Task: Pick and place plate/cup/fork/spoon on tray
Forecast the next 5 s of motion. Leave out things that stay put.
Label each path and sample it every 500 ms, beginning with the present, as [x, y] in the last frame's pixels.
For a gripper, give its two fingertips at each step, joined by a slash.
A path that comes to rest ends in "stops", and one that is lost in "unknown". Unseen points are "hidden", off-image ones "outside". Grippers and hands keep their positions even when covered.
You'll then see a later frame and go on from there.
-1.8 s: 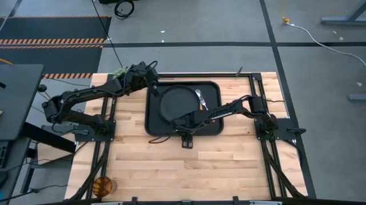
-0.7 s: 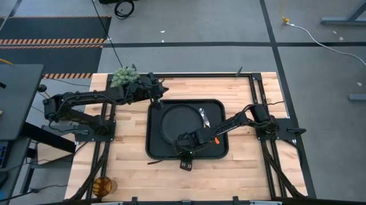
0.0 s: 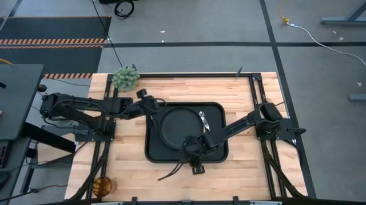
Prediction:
small green potted plant: [126, 79] [126, 79] [126, 79] [126, 79] [126, 79] [126, 80] [127, 80] [137, 83] [163, 84] [165, 89] [160, 93]
robot's left gripper: [158, 105]/[158, 105] [139, 83]/[139, 84] [127, 74]/[134, 76] [119, 69]/[128, 71] [119, 76]/[127, 77] [120, 81]/[127, 81] [123, 79]/[125, 79] [131, 80]/[133, 81] [167, 78]/[169, 79] [177, 80]/[179, 82] [179, 77]/[181, 79]
robot's right gripper: [189, 163]/[188, 157] [200, 139]/[199, 133] [197, 117]/[197, 112] [197, 120]/[196, 115] [197, 122]/[197, 117] [197, 123]/[197, 118] [198, 123]/[197, 117] [198, 112]/[198, 106] [200, 106]/[200, 101] [202, 106]/[203, 100] [205, 113]/[205, 107]

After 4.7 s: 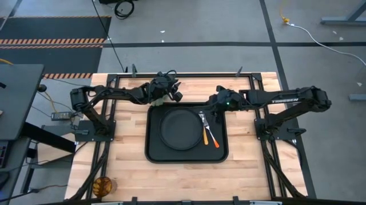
small green potted plant: [160, 93] [160, 92] [159, 92] [159, 92] [159, 92] [159, 92] [160, 91] [165, 91] [177, 87] stops
robot's left gripper: [179, 80]/[180, 82] [179, 77]/[181, 79] [177, 78]/[178, 80] [144, 73]/[146, 75] [126, 83]/[128, 84] [131, 100]/[133, 102] [147, 94]/[148, 96] [156, 96]/[156, 97] [168, 96]/[169, 97] stops
robot's right gripper: [204, 109]/[205, 104] [205, 113]/[205, 107] [205, 113]/[205, 107] [206, 117]/[206, 111] [207, 120]/[208, 114] [208, 120]/[208, 115] [207, 120]/[207, 114] [205, 120]/[206, 114] [198, 111]/[199, 105] [186, 105]/[187, 100] [180, 92]/[184, 86]

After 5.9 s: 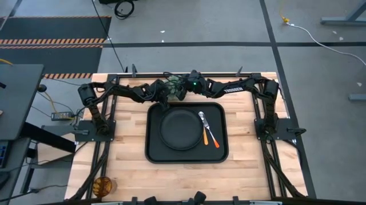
small green potted plant: [174, 87] [174, 88] [174, 88] [175, 87] [176, 86] [177, 86] [182, 86] [191, 85] [200, 84] [210, 83] [219, 82]
robot's left gripper: [168, 96]/[168, 98] [167, 98]/[167, 99] [167, 97]/[168, 98] [168, 95]/[169, 97] [164, 91]/[165, 93] [161, 88]/[162, 90] [156, 90]/[157, 91] [154, 97]/[155, 98] [155, 97]/[156, 99] [155, 100]/[156, 101] [158, 105]/[158, 106]
robot's right gripper: [174, 85]/[178, 80] [175, 85]/[176, 83] [174, 84]/[174, 83] [175, 83]/[176, 82] [177, 81]/[178, 80] [177, 82]/[178, 80] [177, 82]/[178, 81] [187, 80]/[188, 79] [206, 74]/[208, 73] [220, 75]/[221, 75] [218, 74]/[221, 73]

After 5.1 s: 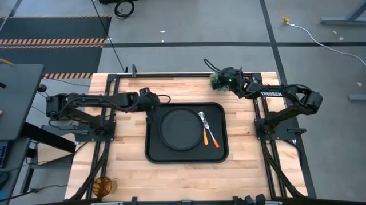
robot's left gripper: [157, 104]/[157, 106] [156, 95]/[156, 97] [166, 92]/[166, 94] [157, 83]/[160, 88] [152, 82]/[158, 91] [150, 82]/[157, 90] [139, 73]/[148, 80] [160, 94]/[166, 103] [167, 102]/[172, 113] [179, 108]/[182, 120] [168, 132]/[170, 145]
robot's right gripper: [218, 74]/[221, 73] [215, 73]/[223, 69] [208, 78]/[213, 72] [207, 78]/[213, 72] [206, 81]/[211, 73] [204, 86]/[206, 81] [201, 100]/[201, 93] [201, 108]/[201, 103] [205, 118]/[205, 112] [203, 115]/[203, 110] [196, 129]/[198, 123]

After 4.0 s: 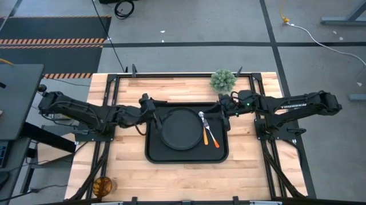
robot's left gripper: [167, 102]/[172, 113] [179, 108]/[182, 120] [168, 132]/[170, 145] [144, 152]/[145, 164] [110, 170]/[117, 177] [104, 188]/[113, 194] [108, 187]/[117, 193] [117, 183]/[121, 192] [125, 176]/[128, 182] [115, 181]/[116, 182] [113, 179]/[113, 179]
robot's right gripper: [205, 118]/[205, 112] [203, 115]/[203, 110] [196, 129]/[198, 123] [191, 145]/[192, 139] [187, 148]/[189, 142] [187, 147]/[188, 141] [187, 147]/[189, 141] [187, 148]/[189, 142] [193, 160]/[194, 153] stops

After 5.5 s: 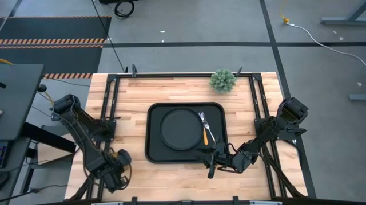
amber translucent cup: [117, 161] hidden hidden hidden hidden hidden hidden [155, 110] stops
robot's left gripper: [120, 170]/[120, 170] [135, 150]/[135, 150] [155, 122]/[155, 122] [155, 121]/[155, 121] [155, 118]/[156, 120] [154, 112]/[156, 120] [167, 101]/[172, 109] [186, 108]/[191, 117] [186, 104]/[191, 112] stops
robot's right gripper: [194, 155]/[196, 149] [194, 155]/[196, 149] [195, 155]/[196, 149] [195, 155]/[196, 149] [195, 156]/[196, 150] [194, 156]/[196, 150] [197, 158]/[198, 152] [208, 158]/[209, 151] [225, 161]/[223, 152] [226, 157]/[224, 149] [245, 165]/[241, 158]

